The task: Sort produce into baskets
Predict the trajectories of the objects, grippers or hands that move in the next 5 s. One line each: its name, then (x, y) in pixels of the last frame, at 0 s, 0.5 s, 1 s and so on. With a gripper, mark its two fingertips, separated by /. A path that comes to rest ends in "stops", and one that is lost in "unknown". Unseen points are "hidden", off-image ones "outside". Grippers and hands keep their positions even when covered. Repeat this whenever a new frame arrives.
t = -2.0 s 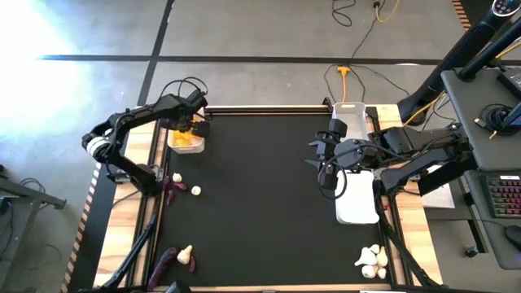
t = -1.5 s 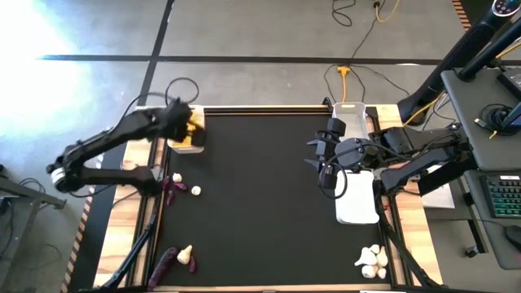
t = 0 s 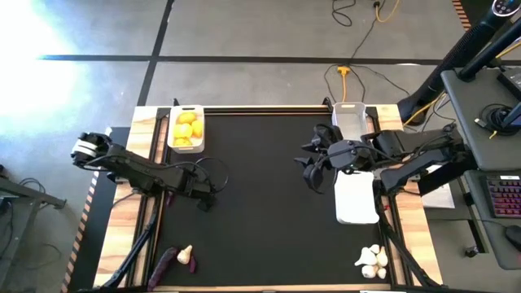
small round garlic bulb: hidden hidden (279, 177) hidden hidden (288, 186) (288, 186) hidden hidden hidden hidden
left gripper: (199, 183)/(194, 198) (199, 186)/(195, 195) (257, 176)/(254, 185) (288, 173)/(286, 183) (285, 178)/(283, 190) (266, 169)/(264, 186) (244, 174)/(247, 189) (236, 181)/(240, 194) (236, 182)/(240, 195) (236, 181)/(240, 193) (237, 178)/(242, 190)
right gripper: (300, 146)/(294, 159) (300, 151)/(295, 164) (326, 148)/(323, 161) (334, 162)/(329, 173) (330, 172)/(327, 187) (314, 173)/(312, 191) (296, 176)/(295, 194) (290, 178)/(288, 194) (289, 180)/(288, 192) (295, 177)/(294, 186) (328, 177)/(328, 187)

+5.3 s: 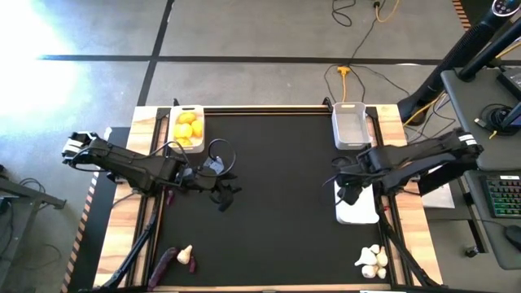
right gripper: (348, 177)/(348, 187) (350, 181)/(350, 190) (351, 179)/(351, 191) (350, 177)/(351, 192) (350, 175)/(351, 190) (349, 173)/(350, 189) (350, 216)/(361, 228) (356, 247)/(370, 257) (360, 263)/(375, 272) stops

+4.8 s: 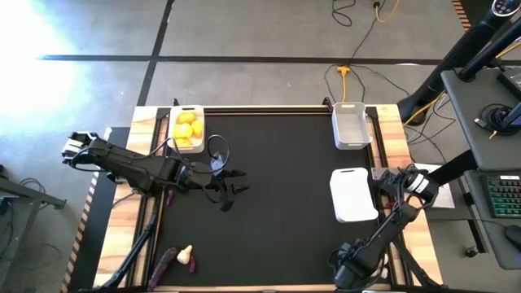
right gripper: (363, 266)/(374, 274) (361, 262)/(373, 271) (349, 239)/(359, 249) (339, 195)/(344, 207) (352, 184)/(355, 195) (355, 181)/(357, 193) (353, 185)/(358, 202) (352, 228)/(364, 239) (357, 242)/(372, 252) (354, 245)/(370, 255) (356, 246)/(367, 254)

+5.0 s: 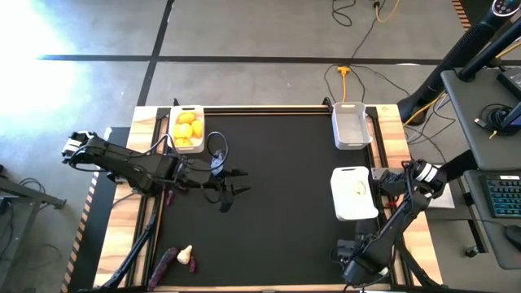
right gripper: (356, 246)/(367, 254) (353, 224)/(362, 233) (351, 202)/(358, 213) (349, 192)/(354, 203) (349, 189)/(353, 203) (348, 195)/(355, 212) (349, 217)/(360, 230) (359, 241)/(373, 252) (365, 241)/(377, 253) (368, 240)/(377, 252) (366, 238)/(375, 248)

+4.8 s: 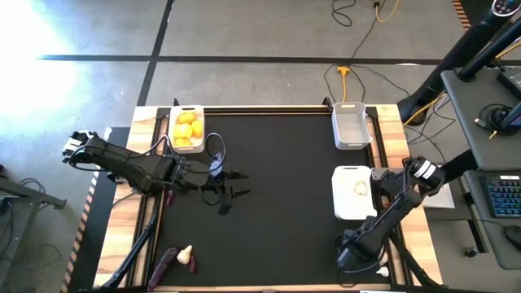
right gripper: (368, 240)/(376, 250) (362, 234)/(373, 245) (367, 241)/(380, 250) (368, 245)/(383, 252) (367, 244)/(379, 251) (365, 245)/(374, 250) (338, 229)/(344, 236) (342, 206)/(346, 214) (346, 184)/(348, 193) (347, 180)/(350, 196) (355, 212)/(366, 225)

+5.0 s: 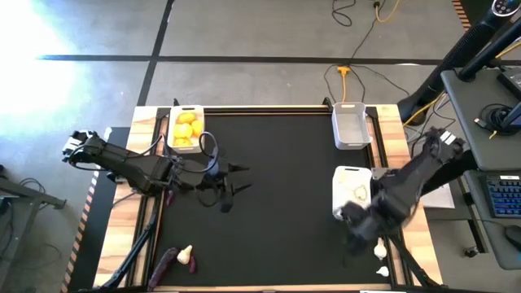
long-stemmed cream garlic bulb: (380, 250) hidden hidden hidden hidden hidden hidden hidden (345, 210) stops
right gripper: (355, 212)/(366, 225) (365, 237)/(380, 248) (370, 246)/(385, 256) (372, 244)/(386, 254) (372, 245)/(383, 254) (366, 235)/(374, 243) (356, 217)/(362, 226) (345, 199)/(350, 208) (342, 195)/(349, 210) (350, 219)/(359, 232) (360, 249)/(373, 261)

